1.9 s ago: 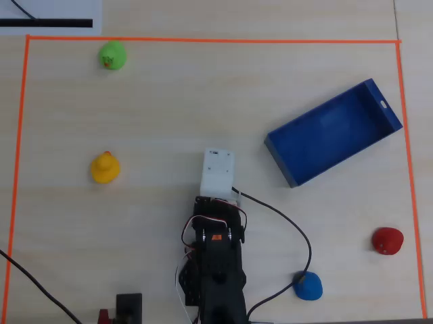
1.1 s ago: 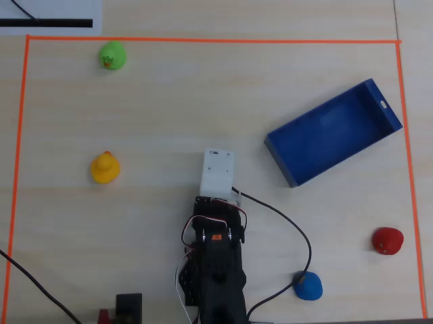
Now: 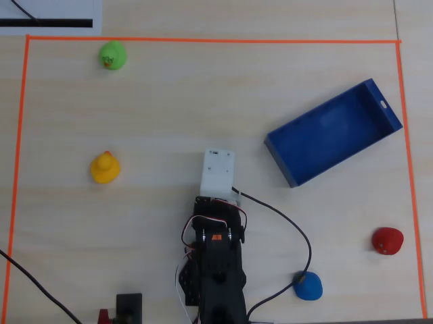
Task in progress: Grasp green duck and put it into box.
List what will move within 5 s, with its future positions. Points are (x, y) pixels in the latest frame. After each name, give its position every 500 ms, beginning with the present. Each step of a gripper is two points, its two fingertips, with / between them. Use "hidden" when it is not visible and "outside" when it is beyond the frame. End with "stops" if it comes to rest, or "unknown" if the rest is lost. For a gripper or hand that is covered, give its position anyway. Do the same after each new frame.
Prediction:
gripper: (213, 201)/(213, 201) (213, 201)/(213, 201) (213, 201)/(212, 201) (212, 202)/(212, 202) (193, 127)/(181, 127) (160, 69)/(120, 73) (127, 48)/(85, 56) (125, 48)/(86, 56) (123, 47)/(88, 54) (123, 47)/(97, 53) (122, 47)/(117, 48)

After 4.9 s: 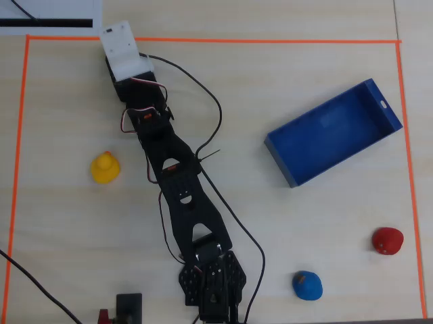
green rubber duck: hidden (139, 59) (221, 33) hidden hidden hidden (338, 129) (323, 132) hidden (323, 126) (323, 126)
gripper: (120, 44)/(115, 46) (145, 53)/(140, 53) (237, 29)/(232, 27) (375, 92)/(373, 87) (370, 135)/(369, 130) (351, 125)/(350, 121) (348, 128)/(345, 121) (351, 128)/(343, 109) (294, 61)/(294, 61) (213, 184)/(213, 184) (210, 195)/(210, 195)

